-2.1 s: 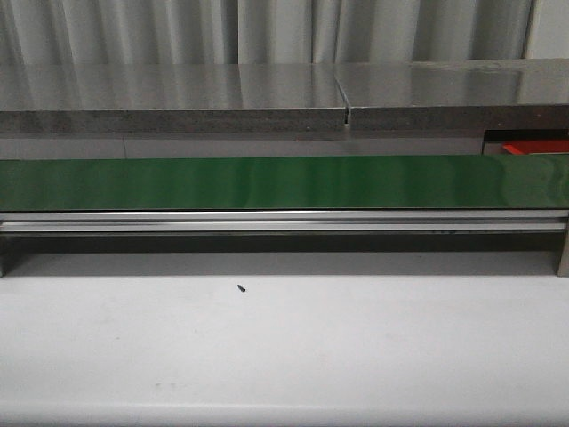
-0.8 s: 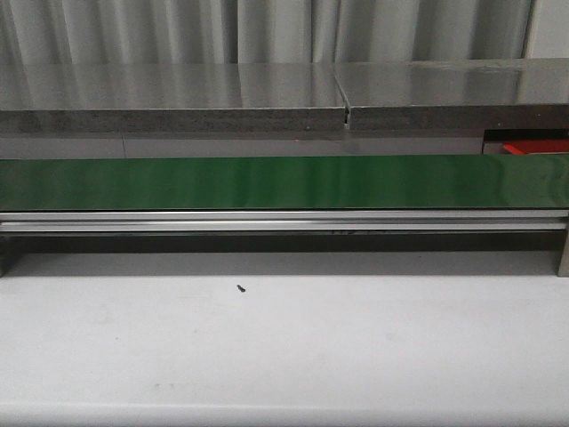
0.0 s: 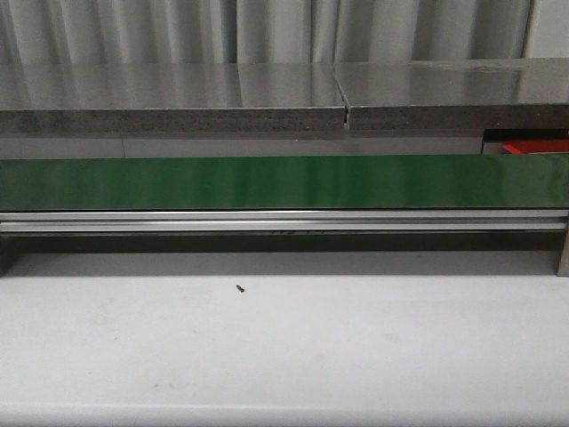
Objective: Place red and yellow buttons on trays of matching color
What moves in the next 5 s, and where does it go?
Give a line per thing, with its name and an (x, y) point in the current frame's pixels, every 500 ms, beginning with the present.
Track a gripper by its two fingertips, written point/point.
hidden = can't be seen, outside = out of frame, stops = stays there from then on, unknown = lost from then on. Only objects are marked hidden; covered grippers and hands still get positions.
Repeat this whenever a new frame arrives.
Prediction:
red push button: hidden hidden hidden hidden hidden hidden hidden (1, 153) (26, 151) (51, 149) (79, 149)

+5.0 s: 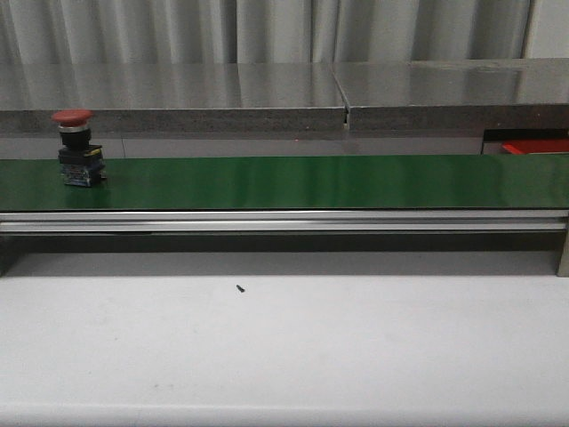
red push button: (79, 149) (115, 148) (151, 148) (183, 148) (215, 147) (249, 147) (282, 147) (314, 146) (347, 146) (380, 146) (414, 145)
yellow push button: hidden hidden hidden hidden (4, 137) (6, 141) (25, 147) (59, 151) (93, 152) (125, 152) (158, 151)
robot's left gripper: outside outside outside outside outside outside outside/(3, 114) outside outside outside outside

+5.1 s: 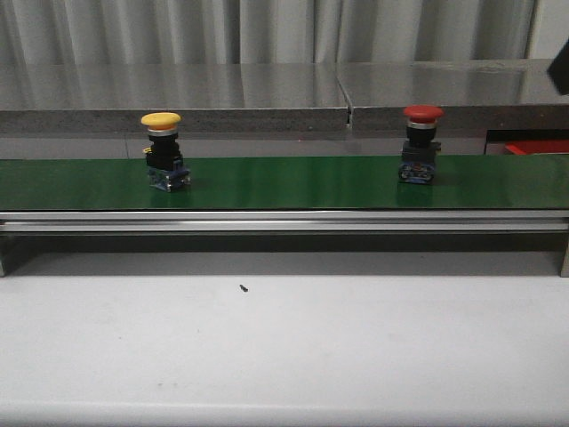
yellow push button: (164, 151) (197, 151) (230, 151) (263, 150) (297, 150) (330, 150) (362, 149) (393, 149) (421, 149) (457, 149) (495, 148)
robot's right gripper: outside (473, 123)/(528, 119) (466, 138)/(495, 136) outside outside outside outside outside outside outside (563, 126)/outside

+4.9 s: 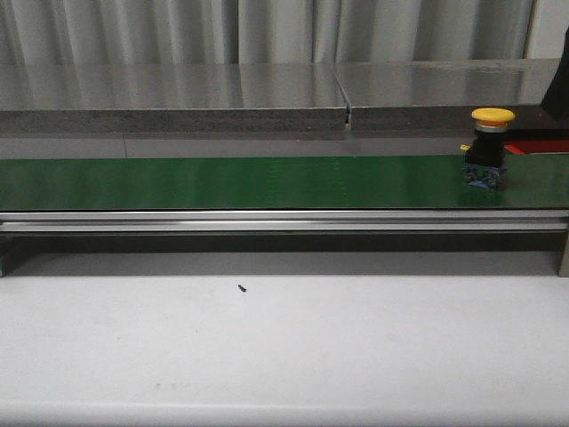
yellow push button: (488, 149) (523, 148) (546, 149) hidden hidden hidden hidden hidden hidden hidden hidden
robot's right gripper: outside (537, 156)/outside (541, 145)/(567, 142) outside outside outside outside outside outside outside outside

